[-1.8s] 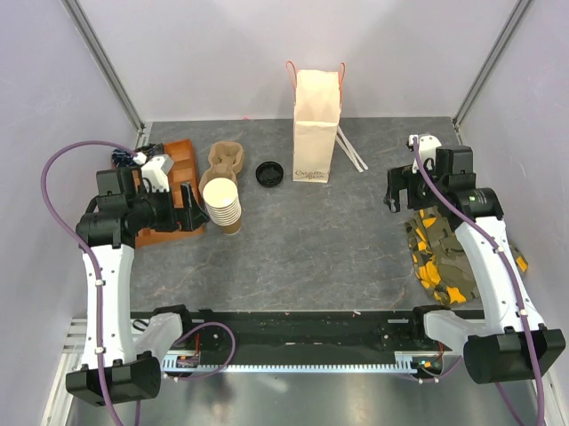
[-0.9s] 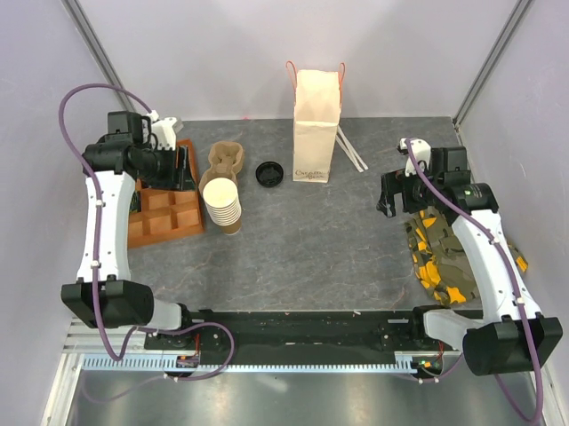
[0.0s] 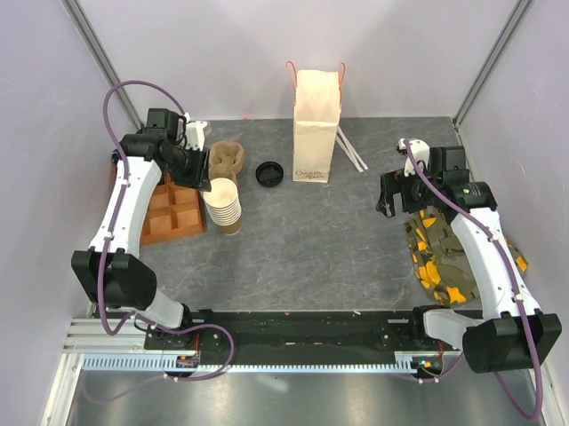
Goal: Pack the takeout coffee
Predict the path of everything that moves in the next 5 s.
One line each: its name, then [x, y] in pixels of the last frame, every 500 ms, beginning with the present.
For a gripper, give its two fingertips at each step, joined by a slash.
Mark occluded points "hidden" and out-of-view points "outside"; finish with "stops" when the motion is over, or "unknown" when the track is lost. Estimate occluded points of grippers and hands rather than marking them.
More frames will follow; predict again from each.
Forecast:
brown paper cup: [221, 195] [221, 195] [221, 194] [217, 178] [232, 171] [273, 212] [298, 236] [308, 248] stops
robot's left gripper: [203, 188]/[211, 189] [205, 191]/[208, 191] [205, 188]/[205, 188] [203, 176]/[203, 176] [202, 140]/[202, 140] [276, 217]/[276, 217] [298, 229]/[298, 229] [300, 233]/[300, 233] [291, 222]/[305, 235] [227, 177]/[247, 191] [256, 168]/[266, 186]

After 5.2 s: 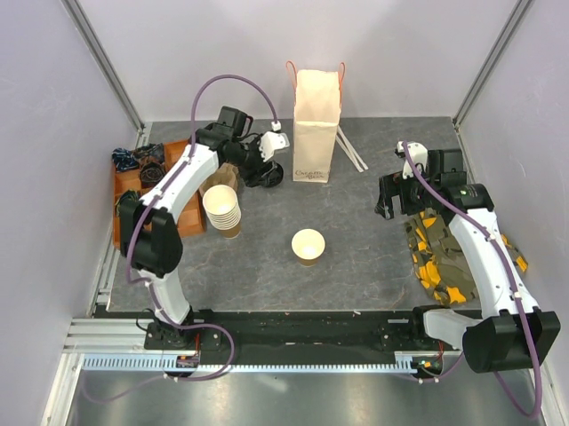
black cup lid: [269, 173] [269, 173] [269, 173] [269, 172] [268, 170] [271, 170] [283, 171] [291, 180] [293, 179] [294, 176] [295, 173]
spare black lid: [269, 175] [269, 175] [269, 175] [269, 174] [267, 172] [270, 171] [282, 172] [289, 180] [292, 179] [293, 176] [293, 173]
robot's left gripper: [263, 168]/[268, 184] [273, 176]/[273, 185] [272, 182]/[272, 189] [271, 187]/[271, 188] [270, 186]/[270, 187] [271, 184]/[271, 185] [286, 186]/[286, 187] [292, 194]/[292, 195] [295, 192]/[295, 193] [295, 185]/[295, 186] [296, 183]/[296, 184]
robot's right gripper: [377, 210]/[403, 201] [377, 210]/[403, 202] [377, 210]/[404, 202] [377, 210]/[403, 203] [377, 211]/[403, 203] [366, 203]/[390, 196] [336, 183]/[352, 176] [316, 185]/[324, 180] [306, 185]/[310, 182] [305, 183]/[306, 182] [303, 182]/[304, 181]

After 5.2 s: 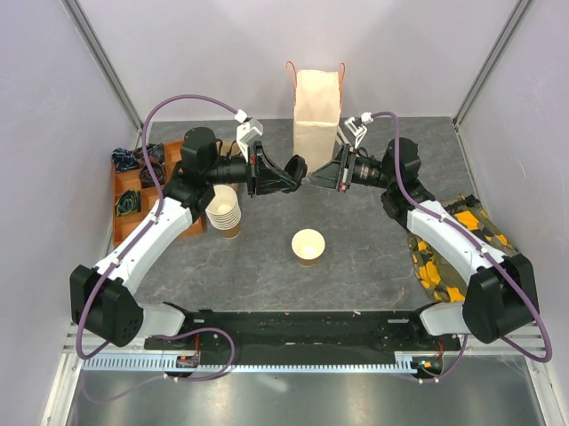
black cup lid: [295, 173] [295, 174] [297, 175] [312, 172] [332, 182] [346, 196] [347, 199] hidden hidden hidden hidden
spare black lid: [293, 173] [293, 174] [287, 173] [279, 161] [271, 166] [266, 181] stops
robot's left gripper: [296, 183]/[296, 184] [294, 184]/[294, 184] [289, 182]/[289, 183] [283, 164]/[283, 164] [277, 184]/[278, 184] [273, 192]/[275, 195] [268, 178]/[278, 191] [242, 171]/[254, 191] [210, 183]/[225, 191] [211, 180]/[224, 184] [210, 177]/[222, 181]
robot's right gripper: [303, 182]/[303, 181] [303, 183]/[303, 183] [305, 184]/[305, 184] [316, 180]/[316, 180] [341, 193]/[341, 193] [351, 205]/[351, 205] [353, 208]/[353, 208] [331, 227]/[331, 227] [324, 248]/[324, 248] [316, 245]/[316, 245] [314, 248]/[314, 248]

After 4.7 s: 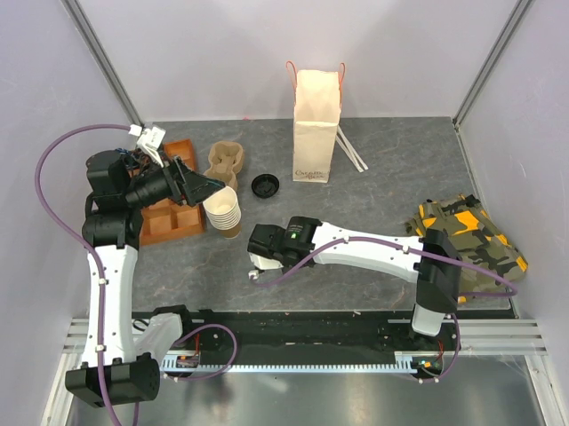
robot's left gripper: [210, 178]/[223, 182] [210, 177]/[222, 181] [210, 177]/[222, 180] [210, 176]/[222, 179] [210, 176]/[223, 179] [206, 163]/[221, 170] [260, 168]/[277, 190] [288, 214]/[299, 237] [301, 235]/[305, 245] [294, 241]/[295, 252] [294, 248]/[294, 252]
robot's right gripper: [315, 247]/[315, 247] [315, 250]/[315, 250] [316, 251]/[316, 251] [314, 251]/[314, 250] [315, 257]/[312, 246] [303, 251]/[300, 226] [339, 231]/[348, 215] [333, 237]/[342, 230] [329, 232]/[334, 230] [328, 233]/[333, 231] [326, 226]/[330, 224]

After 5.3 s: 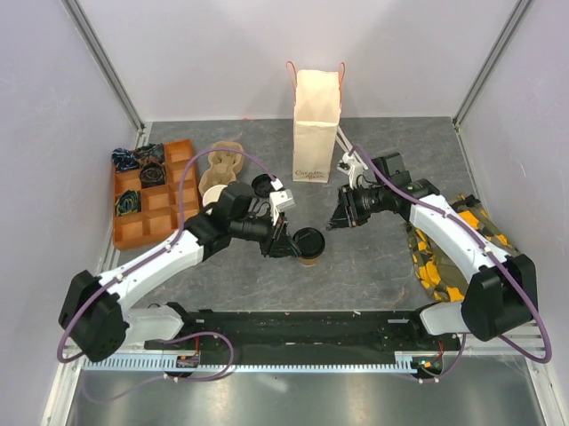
robot's left gripper: [300, 251]/[300, 253] [308, 248]/[308, 249] [306, 245]/[306, 245] [305, 245]/[305, 245] [306, 244]/[306, 244] [307, 243]/[307, 243] [307, 242]/[307, 242] [303, 243]/[303, 243] [285, 232]/[287, 234] [290, 237]/[290, 237] [295, 241]/[295, 241]
robot's right gripper: [327, 228]/[330, 226] [328, 234]/[331, 233] [329, 237]/[330, 236] [327, 239]/[328, 238] [320, 233]/[323, 230] [318, 240]/[319, 240] [316, 238]/[318, 237] [312, 241]/[313, 240] [309, 241]/[310, 240] stops

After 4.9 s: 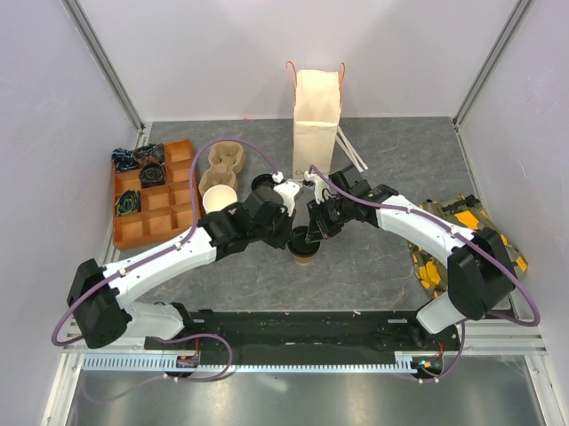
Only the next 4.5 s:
robot's left gripper: [293, 235]/[293, 235] [296, 236]/[296, 236] [295, 228]/[295, 228] [293, 240]/[293, 240] [296, 237]/[296, 237] [301, 222]/[303, 223] [297, 222]/[301, 224] [296, 218]/[300, 220] [294, 229]/[297, 231] [290, 234]/[292, 235]
robot's right gripper: [307, 241]/[309, 240] [306, 240]/[307, 239] [306, 240]/[307, 239] [306, 240]/[307, 240] [307, 243]/[308, 242] [314, 234]/[316, 233] [313, 235]/[317, 234] [316, 235]/[321, 232] [317, 239]/[321, 237] [308, 222]/[311, 220]

